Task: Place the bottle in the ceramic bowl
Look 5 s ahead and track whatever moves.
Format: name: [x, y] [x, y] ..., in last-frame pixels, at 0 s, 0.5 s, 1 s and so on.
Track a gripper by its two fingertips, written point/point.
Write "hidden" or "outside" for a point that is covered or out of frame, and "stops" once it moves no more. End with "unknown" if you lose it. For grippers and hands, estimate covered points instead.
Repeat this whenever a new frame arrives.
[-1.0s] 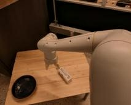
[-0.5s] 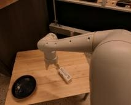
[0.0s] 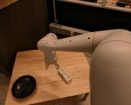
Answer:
clear plastic bottle with white cap: [64, 75] [64, 75] [64, 75] [64, 75] [64, 75] [64, 75] [64, 75] [64, 75] [64, 75] [64, 75] [61, 75]
robot's right gripper: [46, 68]/[59, 67] [46, 68]/[59, 67] [46, 68]/[59, 67] [46, 68]/[59, 67] [49, 64]/[61, 61] [54, 58]/[64, 54] [54, 58]/[64, 54] [55, 66]/[65, 61] [55, 71]/[64, 66] [55, 73]/[64, 67] [56, 73]/[61, 70]

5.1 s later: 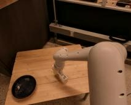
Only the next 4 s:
clear plastic bottle with white cap: [60, 75] [45, 72] [30, 69] [28, 69] [29, 71] [28, 76] [26, 80] [24, 82] [23, 83]
robot's right gripper: [55, 73]/[59, 70] [45, 67]/[45, 66] [26, 65]/[27, 64] [24, 65]/[25, 64] [25, 67]/[26, 67] [25, 72]/[26, 71] [20, 78]/[21, 78] [16, 82]/[22, 77] [14, 82]/[22, 77]

